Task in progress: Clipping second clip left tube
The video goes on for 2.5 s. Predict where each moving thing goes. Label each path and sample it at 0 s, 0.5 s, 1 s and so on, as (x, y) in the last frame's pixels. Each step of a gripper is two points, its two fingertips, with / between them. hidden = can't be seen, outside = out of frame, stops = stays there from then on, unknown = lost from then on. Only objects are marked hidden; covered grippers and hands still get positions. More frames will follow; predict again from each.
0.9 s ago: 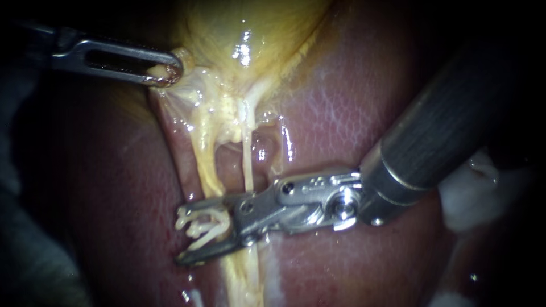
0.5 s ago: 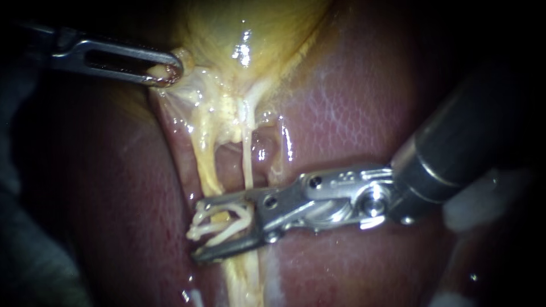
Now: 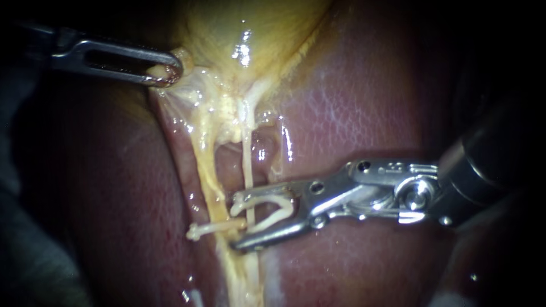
white surgical clip: (264, 213) (263, 207) (243, 206) (210, 211) (204, 217) (199, 235)
closed white surgical clip: (215, 229) (215, 229) (215, 229) (213, 230) (211, 240) (208, 248)
yellowish duct tube: (216, 205) (216, 205) (216, 205) (214, 206) (212, 211) (211, 217)
right gripper: (234, 197)/(231, 246) (237, 193)/(236, 235) (214, 194)/(216, 230) (183, 200)/(185, 236) (177, 206)/(177, 246) (170, 233)/(170, 245)

